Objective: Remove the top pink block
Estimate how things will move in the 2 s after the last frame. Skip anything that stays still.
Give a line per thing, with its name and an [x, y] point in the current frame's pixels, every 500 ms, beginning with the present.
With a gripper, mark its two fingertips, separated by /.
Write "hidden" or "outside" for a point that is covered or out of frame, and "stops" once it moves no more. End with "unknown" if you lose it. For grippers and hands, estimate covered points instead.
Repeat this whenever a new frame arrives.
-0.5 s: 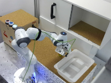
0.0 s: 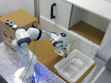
gripper: [62, 52]/[62, 52] [57, 48]/[57, 48] [57, 48]/[57, 48] [60, 49]/[57, 48] [61, 50]/[54, 48]

